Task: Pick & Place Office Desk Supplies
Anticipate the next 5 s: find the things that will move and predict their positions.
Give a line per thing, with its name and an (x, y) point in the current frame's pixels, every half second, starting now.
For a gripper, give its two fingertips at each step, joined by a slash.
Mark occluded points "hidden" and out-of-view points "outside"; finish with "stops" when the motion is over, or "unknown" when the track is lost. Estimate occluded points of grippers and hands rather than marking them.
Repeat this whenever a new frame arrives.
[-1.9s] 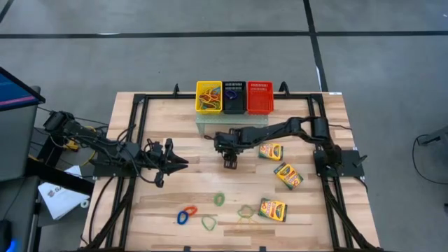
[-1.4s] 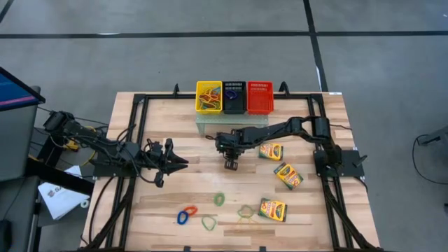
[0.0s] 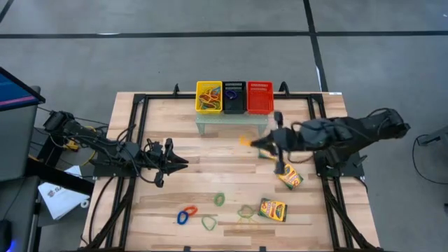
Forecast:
yellow hair tie: (245, 141) (237, 109) (235, 103) (236, 104) (235, 105) stops
robot's left gripper: (188, 163)/(188, 166) (188, 163)/(188, 166) (188, 163)/(188, 166) (188, 163)/(188, 166) (188, 164)/(187, 167) (187, 188)/(187, 188) (187, 214)/(187, 214) (169, 213)/(170, 214) (174, 209)/(179, 215) (178, 212)/(182, 219) (177, 213)/(177, 214)
robot's right gripper: (251, 143)/(251, 143) (237, 109)/(237, 109) (240, 99)/(240, 99) (239, 100)/(239, 99) (237, 103)/(241, 96) (284, 129)/(284, 125) (285, 151)/(285, 148) (283, 155)/(283, 153) stops

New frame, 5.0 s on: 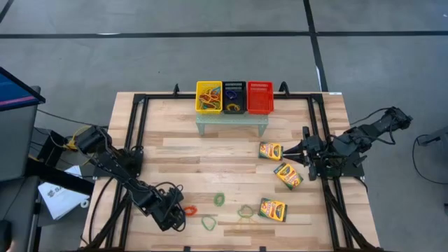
blue hair tie: hidden hidden hidden (226, 138) (228, 108) (231, 94) (232, 98) (232, 101) stops
robot's left gripper: (177, 213)/(177, 214) (183, 207)/(183, 207) (207, 152)/(207, 153) (225, 139)/(226, 140) (231, 109)/(232, 109) (230, 89)/(230, 89) (232, 96)/(233, 98) (223, 97)/(228, 106) (207, 181)/(205, 193) (188, 203)/(188, 214) (189, 205)/(189, 215)
robot's right gripper: (283, 156)/(283, 153) (283, 156)/(283, 153) (269, 152)/(269, 149) (256, 151)/(258, 142) stops

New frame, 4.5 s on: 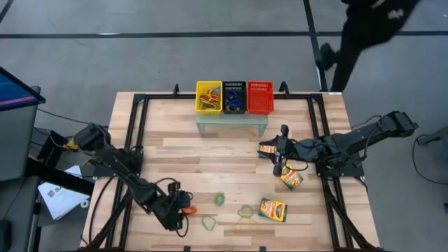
orange hair tie: (190, 211) (190, 211) (192, 208) (190, 205) (186, 202) (180, 201) (186, 192) (206, 162) (219, 133) (227, 111) (234, 88)
robot's left gripper: (188, 203)/(188, 214) (189, 205)/(189, 215) (188, 208)/(188, 211) (193, 203)/(193, 205) (199, 191)/(199, 192) (178, 203)/(177, 204) (184, 195)/(183, 197) (205, 161)/(205, 163) (221, 129)/(221, 130) (228, 97)/(228, 98) (231, 85)/(232, 86)

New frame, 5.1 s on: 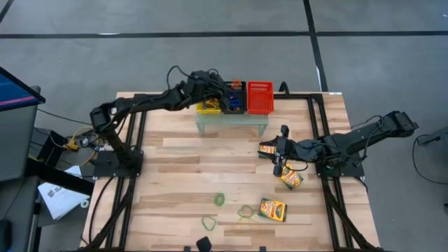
orange hair tie: (236, 84) (236, 90) (237, 96) (236, 99) stops
robot's left gripper: (232, 87)/(232, 88) (232, 92)/(233, 94) (232, 93)/(235, 97) (233, 93)/(238, 102) (227, 141)/(227, 152) (215, 186)/(213, 198) (215, 189)/(212, 200) (216, 190)/(215, 200) (220, 189)/(220, 199) (217, 190)/(218, 194) (219, 189)/(219, 189)

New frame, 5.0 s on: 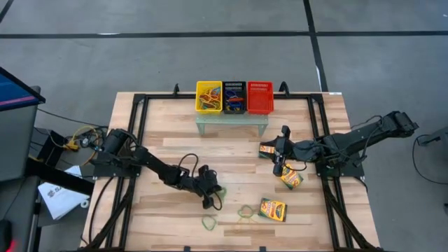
green hair tie: (221, 194) (224, 189) (222, 192) (201, 204) (191, 208) (209, 176) (225, 130) (229, 114) (231, 103) stops
robot's left gripper: (219, 189)/(219, 189) (223, 185)/(223, 186) (222, 183)/(222, 183) (208, 200)/(207, 201) (178, 207)/(178, 207) (213, 170)/(213, 171) (228, 114)/(228, 114) (232, 93)/(233, 94) (230, 96)/(231, 100) (230, 124)/(231, 135) (209, 200)/(207, 212)

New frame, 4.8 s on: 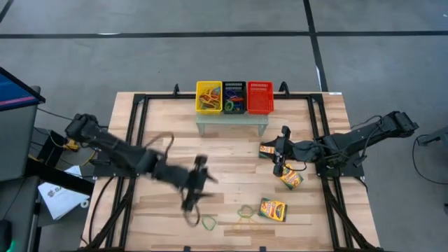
thin green rubber band: (209, 223) (209, 223) (209, 222) (209, 219) (209, 216) (211, 210) (207, 189) (200, 151) (214, 91) (212, 94) (211, 97)
robot's left gripper: (219, 179)/(216, 191) (203, 210)/(201, 222) (206, 220)/(205, 231) (206, 219)/(205, 229) (206, 222)/(206, 223) (208, 219)/(208, 219) (202, 191)/(202, 192) (194, 140)/(194, 140) (210, 89)/(210, 89) (209, 89)/(210, 90) (208, 97)/(213, 105)

